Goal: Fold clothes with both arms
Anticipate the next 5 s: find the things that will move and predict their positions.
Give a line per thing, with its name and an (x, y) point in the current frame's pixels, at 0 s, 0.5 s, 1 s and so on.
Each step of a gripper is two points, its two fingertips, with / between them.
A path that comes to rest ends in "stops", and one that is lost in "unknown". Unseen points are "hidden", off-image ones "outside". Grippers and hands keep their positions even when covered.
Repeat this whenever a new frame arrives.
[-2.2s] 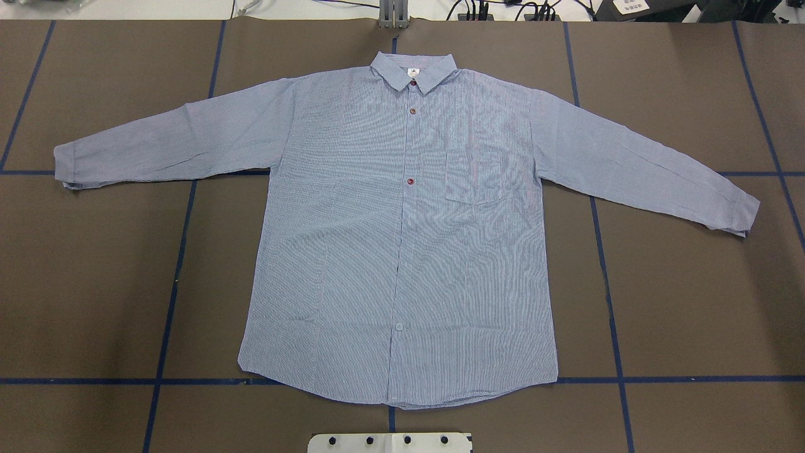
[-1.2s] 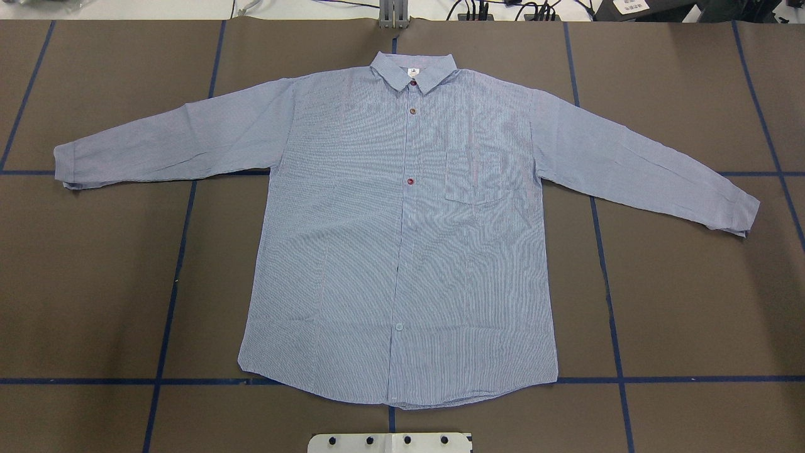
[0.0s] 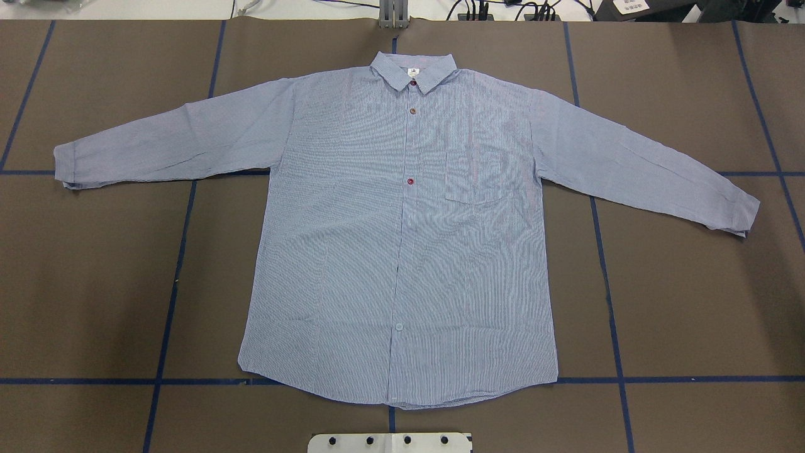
robot's right gripper: outside outside (774, 217)/outside (741, 216)/(781, 219) (736, 218)/(772, 221) (734, 221)/(764, 224) (732, 226)/(759, 228) (737, 228)/(750, 229) (743, 227)/(744, 227) (740, 208)/(740, 208) (688, 162)/(689, 162)

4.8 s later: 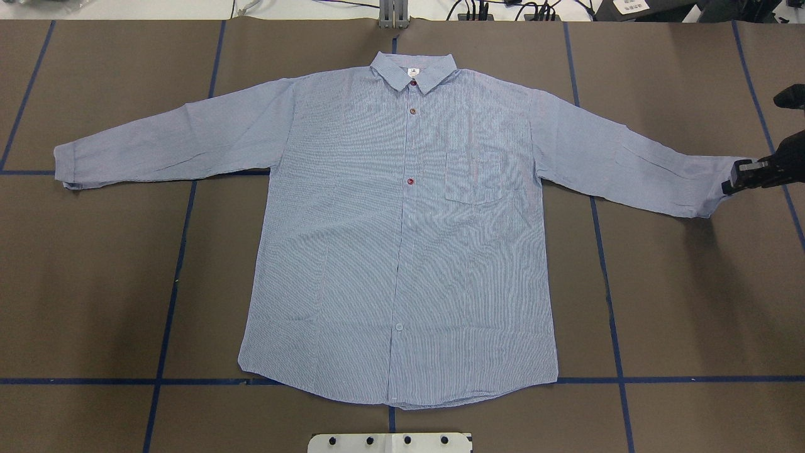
light blue striped shirt: (404, 221) (391, 222) (381, 224) stops
robot's left gripper: outside outside outside outside outside outside outside outside outside/(34, 160) (12, 164)/(56, 157) (21, 157)/(62, 150)
robot's right gripper: (724, 189)/(724, 189) (617, 134)/(618, 134) (491, 110)/(492, 110) (390, 84)/(391, 84) (365, 114)/(365, 114) (334, 126)/(336, 126) (299, 128)/(336, 128) (323, 133)/(374, 132) (409, 142)/(461, 141) (455, 147)/(507, 144) (463, 149)/(515, 146)

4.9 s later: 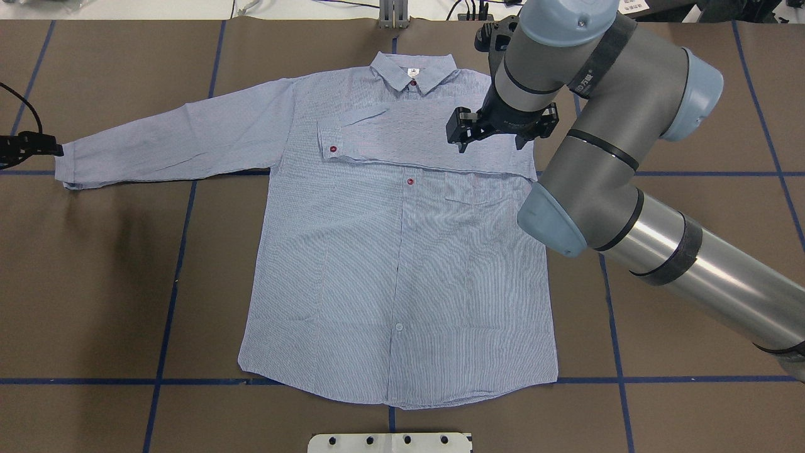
robot's left gripper: (18, 159)/(60, 152) (34, 155)/(68, 150) (46, 160)/(69, 157) (60, 168)/(75, 166) (61, 169)/(74, 167) (56, 169)/(71, 167) (55, 168)/(68, 166) (58, 167)/(64, 166) (64, 154)/(64, 154) (82, 127)/(82, 127) (185, 101)/(186, 101)
robot's right gripper: (462, 149)/(514, 145) (463, 149)/(515, 146) (462, 150)/(515, 146) (462, 150)/(514, 146) (462, 150)/(514, 146) (460, 151)/(512, 148) (458, 155)/(510, 151) (457, 157)/(509, 153) (462, 154)/(514, 151) (506, 162)/(558, 157) (560, 178)/(612, 171)

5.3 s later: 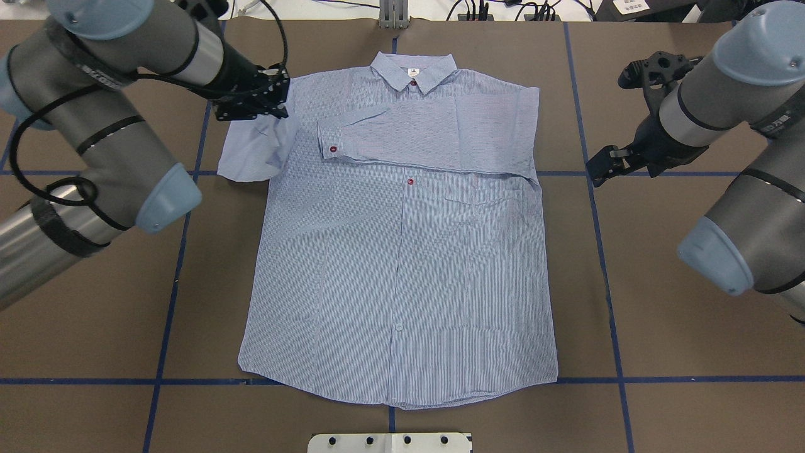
robot's left gripper: (281, 113)/(282, 112) (387, 105)/(387, 105) (425, 111)/(426, 110) (434, 118)/(434, 117) (444, 131)/(445, 131) (462, 179)/(462, 179) (461, 205)/(488, 194) (435, 208)/(479, 191) (376, 200)/(422, 185) (341, 200)/(389, 188) (330, 198)/(380, 186)
robot's right gripper: (595, 182)/(646, 173) (635, 188)/(687, 177) (639, 190)/(691, 180) (640, 191)/(691, 181) (640, 191)/(691, 181) (640, 192)/(691, 182) (641, 192)/(691, 182) (635, 190)/(686, 181) (597, 214)/(645, 212) (566, 270)/(615, 271) (542, 337)/(592, 340)

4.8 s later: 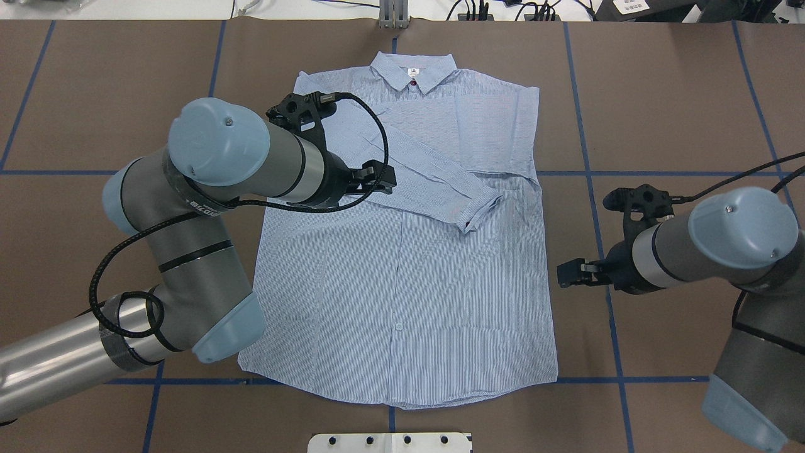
robot's right gripper: (554, 308)/(604, 310) (536, 359)/(587, 361) (536, 373)/(583, 374) (535, 380)/(575, 381) (537, 383)/(572, 383) (541, 385)/(565, 386) (545, 384)/(556, 385) (545, 383)/(551, 383) (541, 379)/(555, 379) (542, 370)/(561, 371) (541, 367)/(560, 368)

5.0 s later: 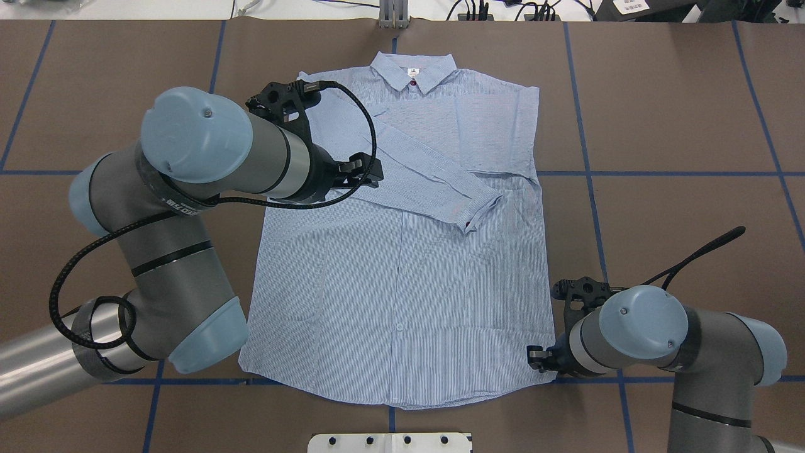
robot's left gripper: (325, 194)/(374, 182) (325, 193)/(373, 181) (323, 193)/(370, 182) (279, 220)/(325, 210) (250, 281)/(295, 274) (234, 317)/(278, 313) (234, 330)/(272, 327) (235, 331)/(268, 329) stops
robot's right gripper: (541, 367)/(560, 368) (543, 367)/(556, 368) (547, 364)/(548, 364) (544, 354)/(544, 354) (538, 341)/(538, 341) (535, 335)/(535, 335) (535, 334)/(535, 334) (537, 329)/(537, 329) (538, 325)/(538, 325) stops

